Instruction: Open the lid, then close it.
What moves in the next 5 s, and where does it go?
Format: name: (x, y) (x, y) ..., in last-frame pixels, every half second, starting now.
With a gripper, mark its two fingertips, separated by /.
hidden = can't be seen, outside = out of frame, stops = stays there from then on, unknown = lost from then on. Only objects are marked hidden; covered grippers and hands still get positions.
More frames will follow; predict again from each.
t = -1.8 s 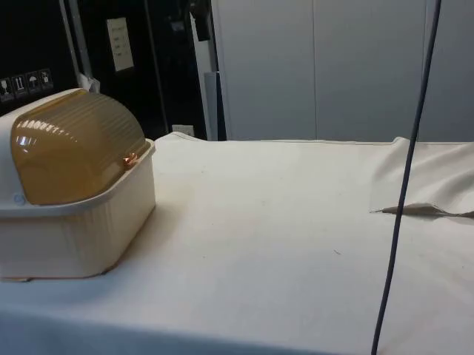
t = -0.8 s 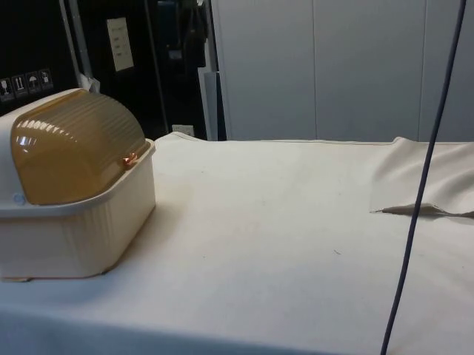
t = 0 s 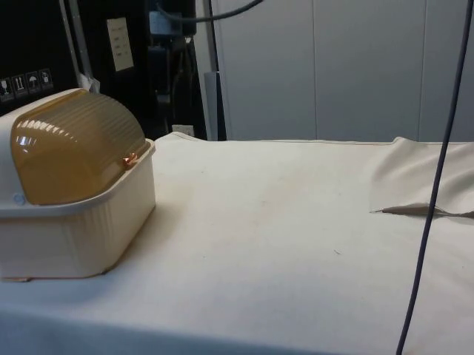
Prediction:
black robot gripper: (164, 115)/(185, 102) (162, 133)/(181, 118) (159, 149)/(176, 132) (153, 156)/(169, 138) (150, 158)/(164, 145) (148, 161)/(159, 151) (146, 162)/(154, 156) (144, 161)/(147, 159) (141, 163)/(144, 161) (138, 166)/(141, 164) (132, 163)/(136, 161)

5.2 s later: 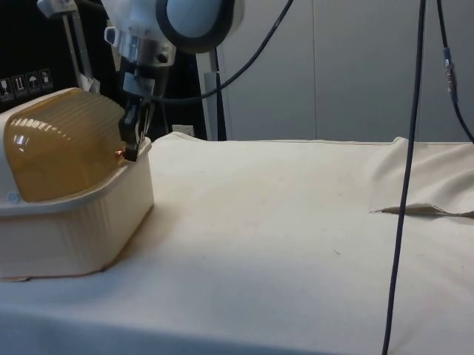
translucent amber lid: (69, 143) (63, 139) (56, 135) (54, 132) (51, 130) (48, 129) (45, 129) stops
black robot gripper: (130, 160)/(133, 158) (123, 147)/(127, 145) (112, 135)/(116, 132) (100, 127)/(104, 125) (88, 119)/(92, 118) (78, 105)/(82, 104) (69, 89)/(72, 88) (61, 75)/(64, 74) (54, 66)/(58, 66) (46, 64)/(61, 61) (34, 59)/(73, 50)

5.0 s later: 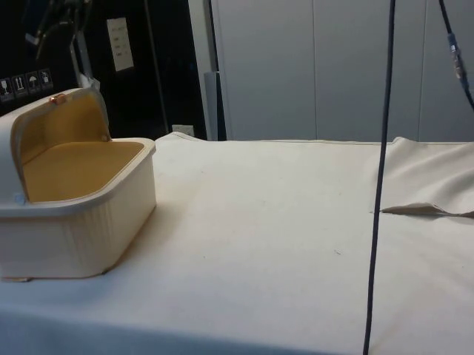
black robot gripper: (34, 59)/(73, 50) (27, 67)/(50, 63) (36, 69)/(39, 68) (33, 72)/(36, 72) (26, 79)/(29, 78) (30, 90)/(33, 89) (36, 97)/(39, 96) (41, 100)/(44, 98) (47, 100)/(50, 98) (53, 100)/(56, 98) (58, 100)/(62, 98)

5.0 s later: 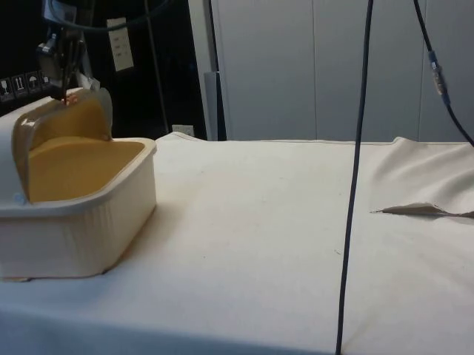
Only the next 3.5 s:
translucent amber lid: (49, 129) (51, 129) (53, 129) (60, 134) (71, 142) (76, 146) stops
black robot gripper: (58, 100)/(62, 98) (63, 102)/(66, 101) (67, 105)/(70, 104) (85, 112)/(88, 110) (103, 122)/(106, 120) (122, 132)/(126, 130) (141, 131)/(145, 129) (163, 122)/(167, 120)

